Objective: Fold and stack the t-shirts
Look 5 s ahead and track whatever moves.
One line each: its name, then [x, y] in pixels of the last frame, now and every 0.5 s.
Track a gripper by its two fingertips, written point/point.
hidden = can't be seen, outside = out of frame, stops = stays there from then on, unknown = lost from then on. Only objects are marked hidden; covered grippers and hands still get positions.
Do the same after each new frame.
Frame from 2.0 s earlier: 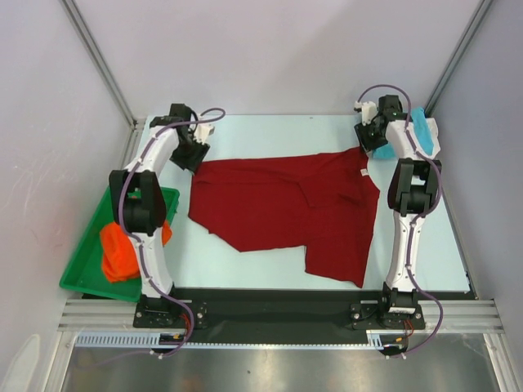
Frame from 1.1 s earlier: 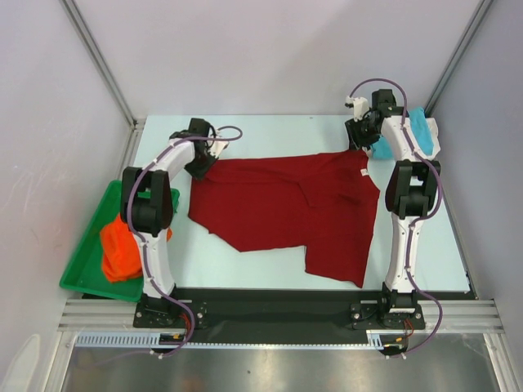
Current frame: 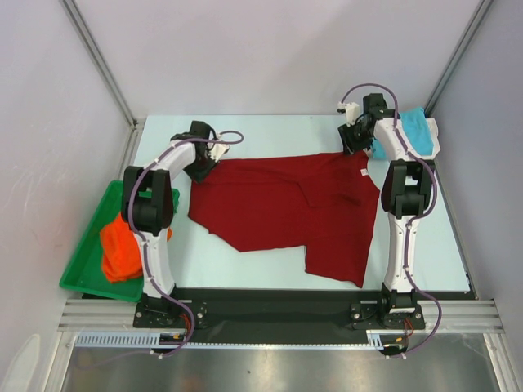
robot's left gripper: [194, 178]/[199, 183] [195, 180]/[195, 180] [195, 191]/[195, 191] [192, 183]/[200, 192] [191, 159]/[200, 164] [188, 176]/[197, 178] [195, 174]/[202, 176] [198, 169]/[198, 169] [198, 159]/[198, 159] [191, 146]/[205, 150] [193, 136]/[208, 143]
robot's right gripper: [344, 155]/[352, 151] [344, 161]/[351, 158] [345, 162]/[352, 158] [345, 162]/[352, 158] [345, 162]/[352, 158] [345, 162]/[352, 159] [345, 163]/[352, 158] [345, 162]/[351, 159] [347, 158]/[352, 155] [349, 150]/[355, 147] [360, 136]/[367, 132]

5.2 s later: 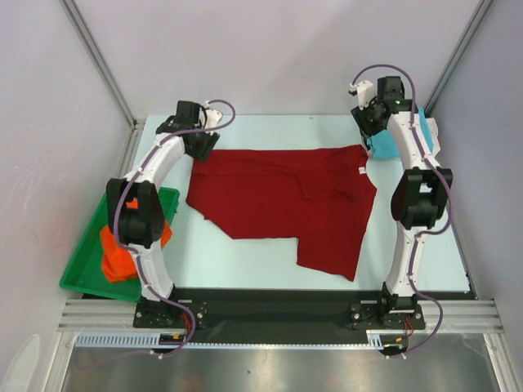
robot's left gripper: [192, 150]/[206, 158] [197, 199]/[204, 206] [203, 218]/[206, 221] [207, 217]/[208, 218] [203, 221]/[203, 221] [192, 239]/[192, 239] [184, 244]/[184, 244] [186, 247]/[186, 247] stops
robot's right gripper: [362, 135]/[369, 130] [341, 196]/[347, 190] [339, 198]/[344, 192] [341, 197]/[347, 191] [341, 196]/[346, 190] [340, 196]/[345, 190] [342, 211]/[346, 205] [358, 264]/[357, 254] [357, 275]/[355, 265] [354, 283]/[350, 273] [353, 284]/[349, 275]

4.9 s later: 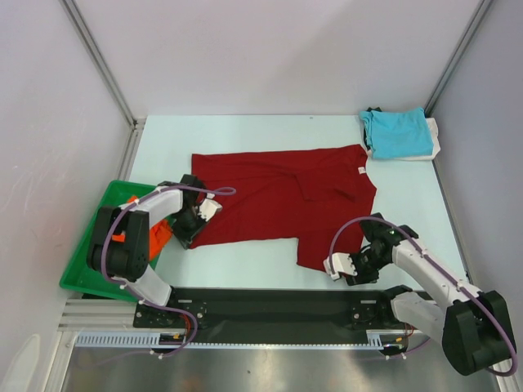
dark red t-shirt: [286, 203] [286, 202] [286, 201] [285, 197] [283, 189] [283, 186] [283, 182] stops
robot's left gripper: [187, 247]/[187, 247] [187, 247]/[187, 247] [189, 239]/[189, 239] [186, 226]/[186, 226] [185, 217]/[185, 217] [186, 203]/[186, 203] [190, 187]/[190, 187] [192, 180]/[192, 180] [183, 160]/[194, 166] [207, 185]/[214, 190] [207, 197]/[214, 200]
robot's right gripper: [353, 284]/[349, 274] [350, 277]/[350, 277] [356, 260]/[356, 260] [357, 234]/[357, 234] [371, 196]/[371, 196] [369, 178]/[369, 178] [367, 157]/[367, 157] [360, 147]/[360, 147] [350, 145]/[356, 140] [330, 180]/[334, 176] [330, 190]/[334, 185]

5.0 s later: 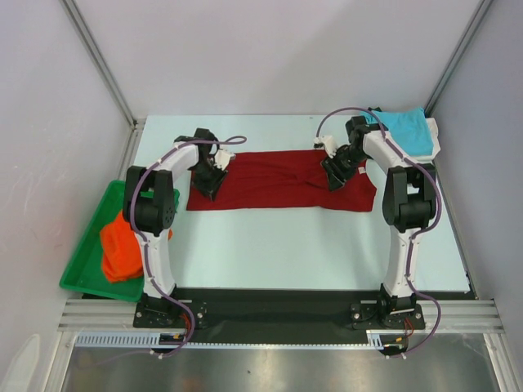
dark red t-shirt: [284, 179] [284, 179] [284, 179] [284, 179] [284, 179] [284, 179] [284, 182] [284, 189] [280, 193] [276, 195] [273, 197]
robot's left gripper: [207, 197]/[214, 200] [208, 198]/[214, 201] [208, 198]/[214, 201] [208, 198]/[214, 201] [200, 201]/[206, 208] [194, 204]/[198, 210] [196, 208]/[196, 208] [195, 239]/[195, 239] [197, 246]/[197, 246] [209, 260]/[209, 260] [228, 270]/[228, 270]
robot's right gripper: [330, 190]/[334, 185] [326, 191]/[330, 184] [328, 178]/[328, 177] [312, 159]/[317, 151] [322, 169]/[328, 161] [317, 178]/[323, 171] [343, 167]/[351, 164] [343, 170]/[349, 168] [332, 162]/[339, 159] [321, 148]/[329, 144] [306, 141]/[314, 137]

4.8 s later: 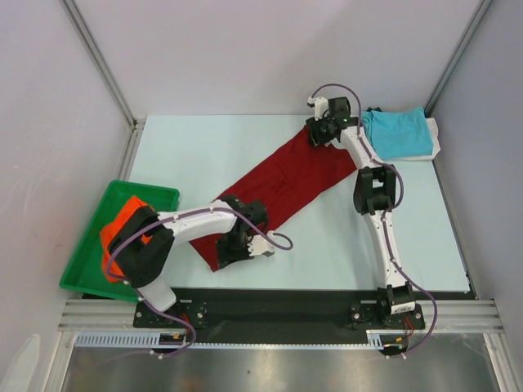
dark red t-shirt: [273, 196] [274, 200] [275, 201] [275, 201] [275, 200] [277, 207] [279, 212] stops
robot's left gripper: [221, 268]/[221, 268] [243, 266]/[244, 279] [246, 259]/[248, 275] [247, 261]/[249, 275] [248, 265]/[248, 265] [268, 282]/[268, 282] [282, 284]/[282, 284] [313, 243]/[314, 266] [273, 121]/[289, 137] [265, 140]/[278, 144] [263, 148]/[274, 149]
robot's right gripper: [309, 143]/[318, 139] [311, 134]/[320, 130] [327, 138]/[337, 135] [329, 167]/[338, 168] [320, 164]/[329, 164] [317, 152]/[328, 151] [315, 144]/[326, 141] [313, 138]/[324, 135] [328, 122]/[341, 119] [323, 167]/[336, 164] [322, 173]/[335, 169]

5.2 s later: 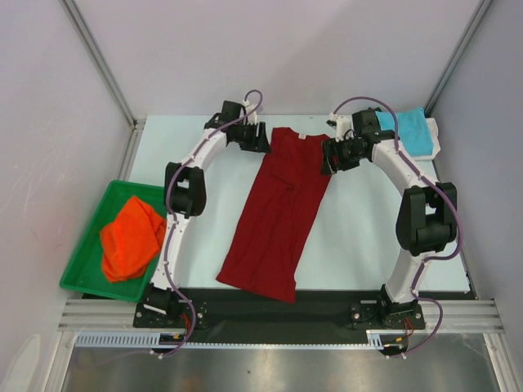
dark red t-shirt: [279, 213] [279, 213] [279, 213] [274, 207] [267, 198] [266, 197] stops
robot's left gripper: [262, 151]/[272, 152] [269, 157]/[272, 157] [272, 156]/[272, 156] [260, 149]/[260, 149] [247, 145]/[247, 145] [244, 145]/[244, 145] [239, 140]/[239, 140] [222, 142]/[238, 143] [208, 209]/[224, 207] [206, 249]/[222, 245] [216, 261]/[230, 257]
robot's right gripper: [321, 173]/[334, 169] [318, 174]/[331, 169] [317, 174]/[330, 169] [317, 173]/[329, 168] [312, 173]/[325, 168] [311, 173]/[324, 167] [313, 172]/[326, 167] [314, 172]/[326, 169] [314, 236]/[324, 242] [302, 265]/[313, 271] [294, 262]/[304, 269]

